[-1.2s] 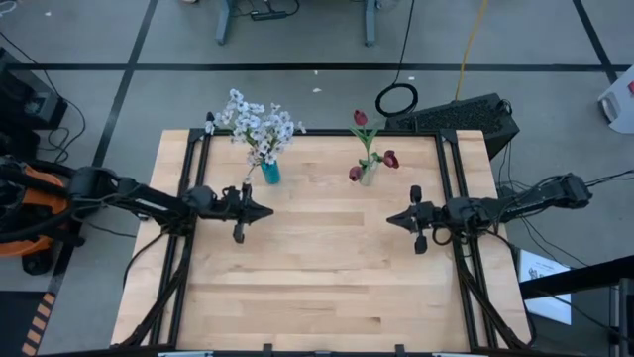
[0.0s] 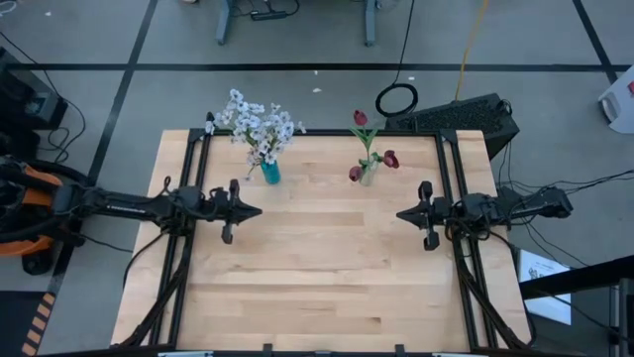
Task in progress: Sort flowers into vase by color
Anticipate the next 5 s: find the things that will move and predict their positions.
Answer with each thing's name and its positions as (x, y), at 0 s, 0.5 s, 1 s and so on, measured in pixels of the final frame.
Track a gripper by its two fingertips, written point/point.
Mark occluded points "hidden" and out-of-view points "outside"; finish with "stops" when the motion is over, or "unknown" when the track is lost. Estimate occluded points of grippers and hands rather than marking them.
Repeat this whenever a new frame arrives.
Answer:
robot's left gripper: (262, 213)/(262, 213) (257, 209)/(257, 209) (252, 209)/(252, 209) (250, 208)/(250, 208) (250, 208)/(250, 208) (250, 208)/(250, 208) (250, 207)/(250, 207) (250, 207)/(250, 207) (250, 207)/(250, 207) (250, 210)/(250, 210) (249, 214)/(249, 214)

